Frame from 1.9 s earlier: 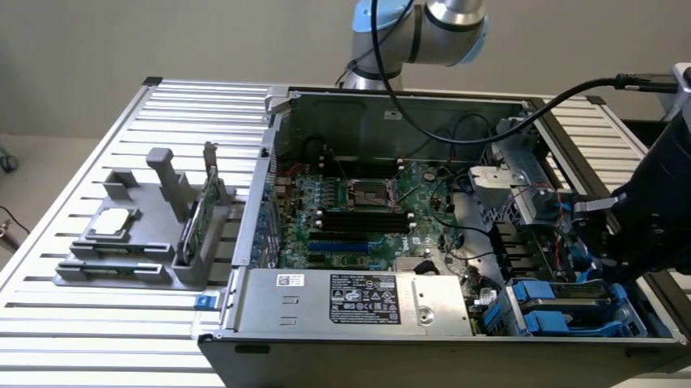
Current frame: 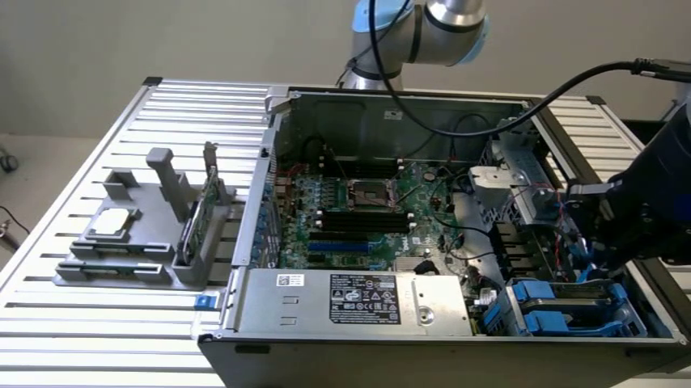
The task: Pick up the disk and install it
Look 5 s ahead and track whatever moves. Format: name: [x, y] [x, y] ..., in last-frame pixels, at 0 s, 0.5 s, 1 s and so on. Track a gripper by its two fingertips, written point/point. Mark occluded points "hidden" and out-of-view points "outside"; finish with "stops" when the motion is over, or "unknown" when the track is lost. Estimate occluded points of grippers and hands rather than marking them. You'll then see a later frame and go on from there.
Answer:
gripper: [609, 264]/[598, 261] [611, 266]/[600, 262] [611, 269]/[599, 264] [609, 273]/[598, 268] [613, 280]/[593, 271] [616, 287]/[589, 274] stops

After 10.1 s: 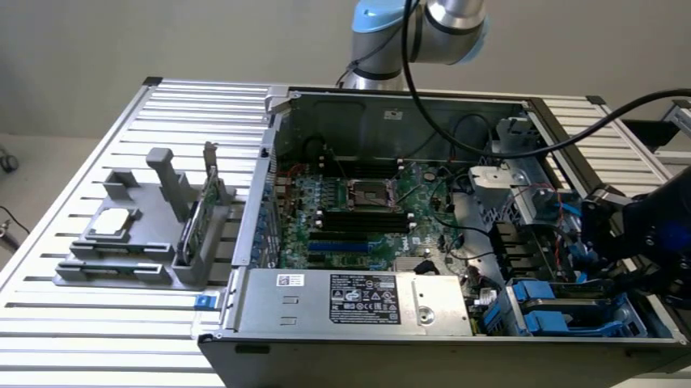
gripper: [614, 290]/[591, 272] [614, 289]/[591, 272] [613, 288]/[591, 271] [614, 288]/[591, 270] [614, 287]/[592, 269] [613, 286]/[592, 268] [609, 283]/[592, 268] [601, 277]/[595, 271] [597, 275]/[591, 270] stops

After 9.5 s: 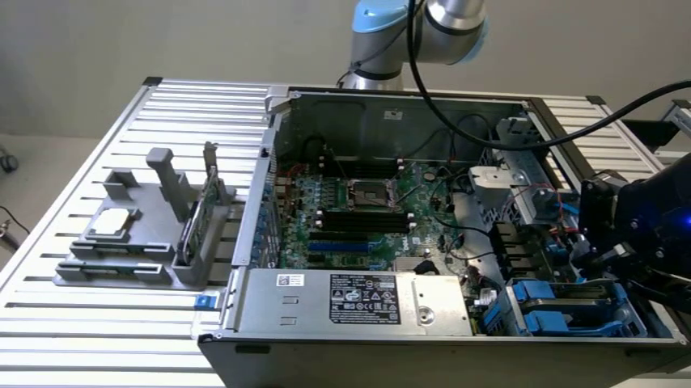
gripper: [586, 272]/[582, 267] [582, 273]/[577, 267] [581, 273]/[576, 267] [580, 274]/[576, 268] [580, 276]/[575, 270] [580, 278]/[575, 272] [580, 280]/[576, 274] [581, 281]/[577, 275] [583, 282]/[579, 276] [585, 284]/[581, 278] [587, 287]/[583, 280]

